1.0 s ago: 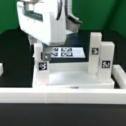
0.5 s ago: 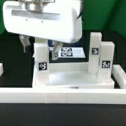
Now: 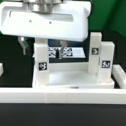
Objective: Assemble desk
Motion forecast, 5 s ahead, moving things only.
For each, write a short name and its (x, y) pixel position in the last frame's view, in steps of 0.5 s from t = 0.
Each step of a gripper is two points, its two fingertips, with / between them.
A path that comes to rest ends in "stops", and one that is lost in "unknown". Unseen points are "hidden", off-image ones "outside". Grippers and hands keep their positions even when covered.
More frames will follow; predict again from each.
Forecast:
gripper: (30, 55)/(56, 57) (29, 56)/(56, 56) (33, 56)/(50, 56) (35, 55)/(47, 56) (36, 55)/(46, 57) (38, 55)/(43, 58) (40, 55)/(42, 58) (37, 53)/(45, 60) (32, 53)/(49, 60) (29, 54)/(54, 58) (26, 56)/(53, 58)

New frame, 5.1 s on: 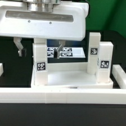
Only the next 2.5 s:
white desk leg: (41, 64) (40, 64) (39, 64) (41, 63) (44, 62) (45, 62)
white desk top with legs: (71, 76) (71, 77) (72, 77) (74, 77) (76, 76) (77, 76)
gripper: (26, 56)/(53, 57) (33, 56)/(46, 57) (33, 56)/(46, 57) (35, 54)/(46, 56) (33, 53)/(51, 57) (40, 44)/(61, 49)

